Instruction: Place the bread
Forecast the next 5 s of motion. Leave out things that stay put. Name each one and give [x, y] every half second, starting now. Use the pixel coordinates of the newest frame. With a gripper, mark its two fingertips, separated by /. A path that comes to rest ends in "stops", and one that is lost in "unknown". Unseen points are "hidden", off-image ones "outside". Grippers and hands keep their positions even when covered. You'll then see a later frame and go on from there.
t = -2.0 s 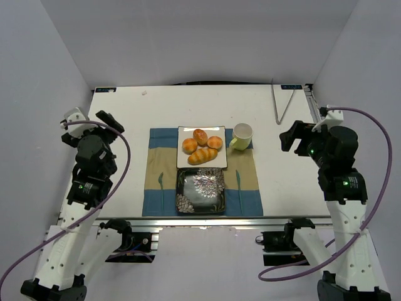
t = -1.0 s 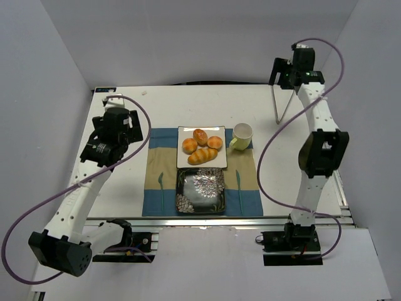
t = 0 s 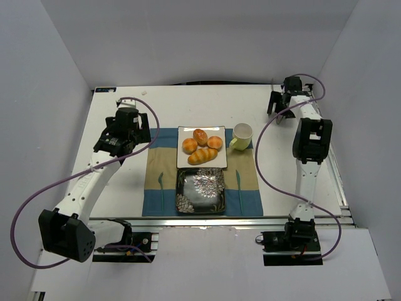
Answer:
metal tongs: [281, 103] [281, 103] [282, 104] [298, 76] [265, 93] [221, 130] [216, 135] [213, 139] [213, 139] [213, 140] [216, 137]
robot's left gripper: [121, 136]/[143, 133] [118, 135]/[140, 132] [118, 136]/[140, 132] [116, 135]/[139, 131] [111, 132]/[134, 126] [111, 140]/[134, 134] stops
robot's right gripper: [270, 114]/[286, 117] [272, 108]/[287, 111] [277, 105]/[286, 107] [287, 88]/[296, 90] [260, 90]/[271, 90] [218, 137]/[226, 134] [215, 141]/[223, 136] [214, 145]/[220, 142] [210, 146]/[221, 140] [212, 146]/[220, 142] [213, 141]/[218, 139]

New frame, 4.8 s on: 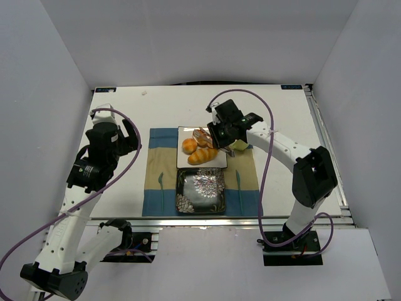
metal tongs: [214, 142] [219, 133] [223, 151] [223, 189] [221, 192] [221, 186] [219, 173] [217, 152] [223, 148] [224, 146] [225, 143]
oval sesame bread roll: [200, 137] [200, 126] [201, 144] [199, 186] [198, 190] [199, 188] stops
robot's left gripper: [113, 142]/[136, 136] [113, 142]/[136, 136] [115, 144]/[137, 137] [118, 146]/[140, 139] [119, 147]/[140, 140] [119, 147]/[140, 140] [111, 144]/[134, 136] [99, 140]/[121, 131] [102, 142]/[124, 135] stops
robot's right gripper: [214, 146]/[219, 144] [209, 122]/[214, 120] [225, 163]/[230, 160] [223, 197]/[227, 194] [219, 199]/[226, 194] [217, 194]/[226, 188] [217, 181]/[227, 176] [219, 152]/[230, 149] [221, 153]/[233, 150] [222, 153]/[234, 150] [225, 151]/[231, 149]

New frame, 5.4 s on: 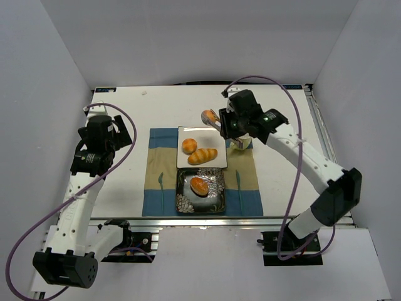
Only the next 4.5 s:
metal tongs: [223, 129] [229, 167] [231, 188] [227, 191] [228, 181] [249, 139] [278, 97] [284, 105] stops
round bread bun: [209, 117] [210, 155] [212, 180] [208, 184] stops
robot's left gripper: [100, 142]/[123, 135] [100, 143]/[123, 136] [101, 145]/[123, 137] [100, 146]/[123, 138] [100, 146]/[123, 138] [102, 146]/[125, 138] [107, 139]/[129, 132] [114, 139]/[136, 134] [113, 140]/[135, 136] [105, 144]/[128, 138]
robot's right gripper: [222, 134]/[228, 132] [231, 177]/[237, 174] [230, 193]/[235, 190] [225, 197]/[234, 192] [227, 192]/[238, 186] [255, 114]/[268, 112] [275, 99]/[286, 99] [277, 110]/[289, 111] [276, 107]/[293, 109] [283, 118]/[303, 121]

